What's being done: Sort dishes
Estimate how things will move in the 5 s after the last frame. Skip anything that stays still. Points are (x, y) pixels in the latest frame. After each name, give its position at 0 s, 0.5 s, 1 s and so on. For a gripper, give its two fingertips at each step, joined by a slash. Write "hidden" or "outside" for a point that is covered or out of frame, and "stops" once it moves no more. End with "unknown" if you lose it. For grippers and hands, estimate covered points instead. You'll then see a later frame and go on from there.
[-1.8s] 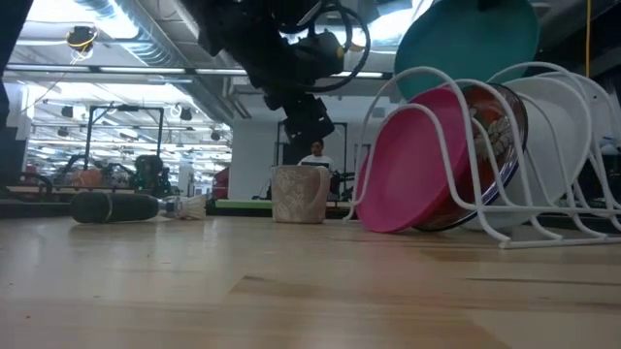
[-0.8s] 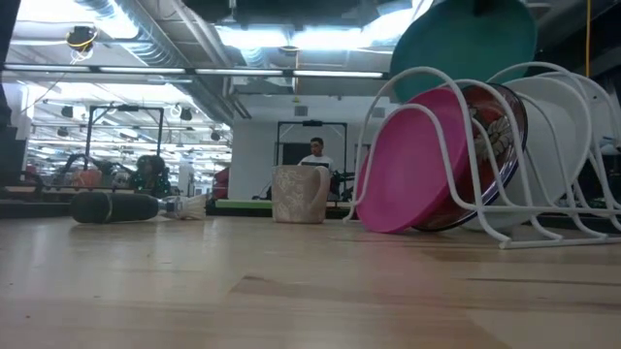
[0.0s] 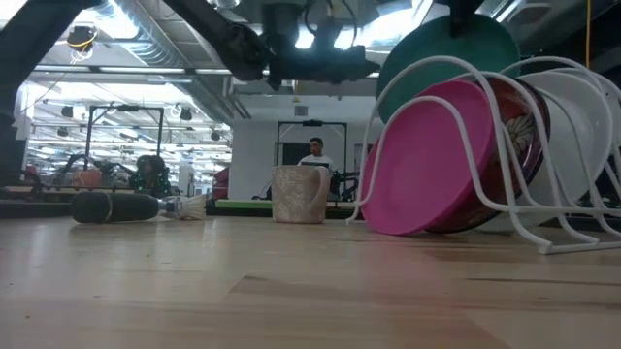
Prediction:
teal plate: (448, 78) (443, 75) (442, 66) (442, 57) (441, 47) (454, 38) (483, 28) (496, 42) (484, 84) (479, 116) (483, 132)
white wire dish rack: (507, 157) (512, 156) (514, 156) (515, 155) (516, 155) (516, 155) (513, 155) (500, 154) (473, 152) (453, 149) (444, 148)
pink plate: (427, 158) (431, 156) (431, 156) (432, 155) (433, 155) (433, 155) (429, 155) (416, 154) (375, 151) (341, 149) (325, 149)
dark red floral plate: (480, 155) (484, 154) (486, 154) (487, 154) (489, 153) (489, 153) (486, 153) (475, 152) (441, 148) (413, 146) (400, 145)
white plate: (540, 152) (545, 151) (547, 151) (549, 151) (550, 151) (550, 151) (548, 151) (536, 149) (500, 145) (471, 143) (458, 142)
robot's left gripper: (372, 67)/(381, 67) (378, 78)/(386, 77) (387, 71)/(388, 71) (388, 61)/(388, 61) (388, 41)/(389, 41) (396, 15)/(397, 15) outside outside (439, 39)/(439, 40) (436, 64)/(436, 65) (439, 59)/(438, 63)
robot's right gripper: (456, 33)/(456, 33) (448, 30)/(449, 30) (443, 25)/(444, 25) (439, 28)/(442, 25) outside outside outside outside outside outside outside

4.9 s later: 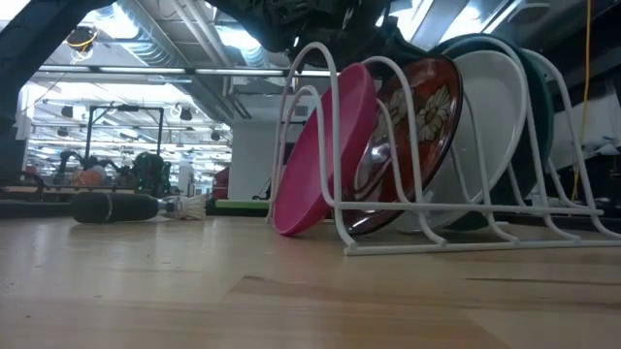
robot's left gripper: (437, 63)/(436, 66) (443, 50)/(441, 58) (367, 40)/(365, 37) (265, 48)/(254, 36) (237, 71)/(231, 60) (222, 93)/(222, 83) (186, 89)/(185, 80) (175, 106)/(175, 98) stops
robot's right gripper: outside outside outside outside (511, 37)/(506, 40) (517, 67)/(508, 68) (534, 68)/(524, 70) (523, 96)/(517, 96) (516, 123)/(513, 120) (522, 125)/(514, 123) (524, 125)/(515, 124)

